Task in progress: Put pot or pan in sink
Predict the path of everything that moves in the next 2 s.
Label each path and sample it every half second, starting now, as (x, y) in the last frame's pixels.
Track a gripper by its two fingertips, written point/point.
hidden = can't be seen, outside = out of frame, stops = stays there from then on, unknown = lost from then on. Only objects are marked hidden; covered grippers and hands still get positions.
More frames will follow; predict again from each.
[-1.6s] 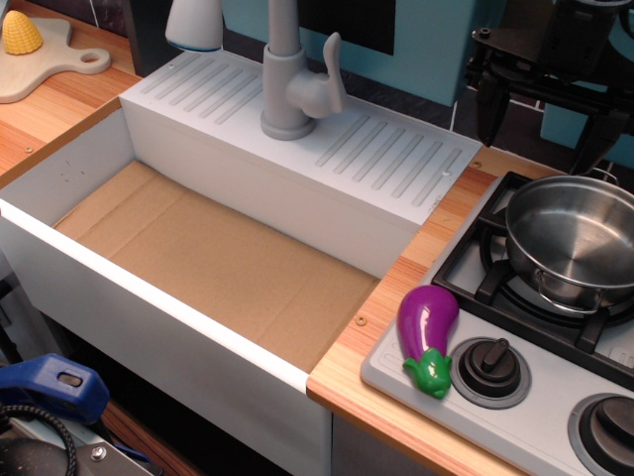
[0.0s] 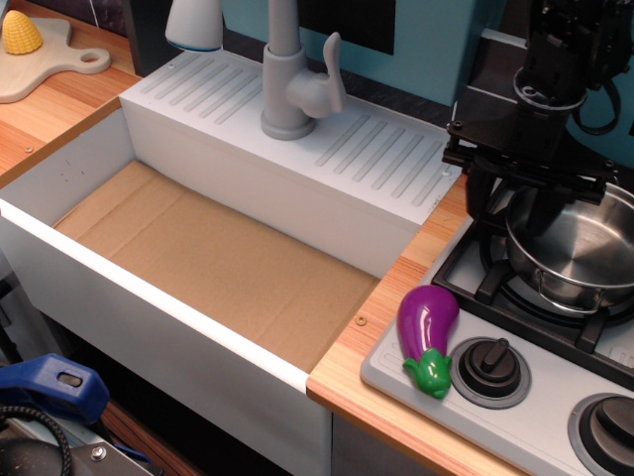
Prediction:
silver metal pot: (578, 243) (565, 228) (470, 193) (364, 169) (304, 215)
black robot gripper: (474, 218)/(533, 235) (483, 214)/(503, 218) (398, 168)/(414, 172) (294, 145)/(308, 150) (238, 193)/(250, 199)

